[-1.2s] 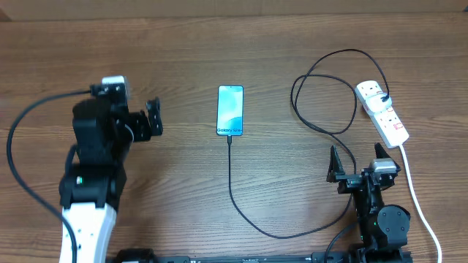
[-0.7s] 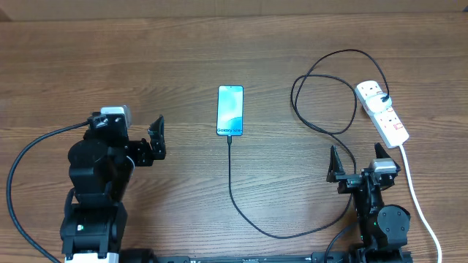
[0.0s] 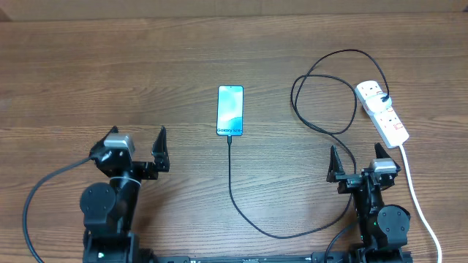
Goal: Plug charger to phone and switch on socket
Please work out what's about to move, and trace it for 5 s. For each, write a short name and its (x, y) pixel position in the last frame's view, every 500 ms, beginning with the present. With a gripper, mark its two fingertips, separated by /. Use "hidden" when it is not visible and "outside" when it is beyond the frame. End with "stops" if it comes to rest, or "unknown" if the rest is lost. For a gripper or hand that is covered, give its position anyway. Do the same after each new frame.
robot's left gripper: (118, 129)/(160, 130) (121, 137)/(163, 139) (123, 145)/(164, 147) (124, 154)/(163, 154) stops

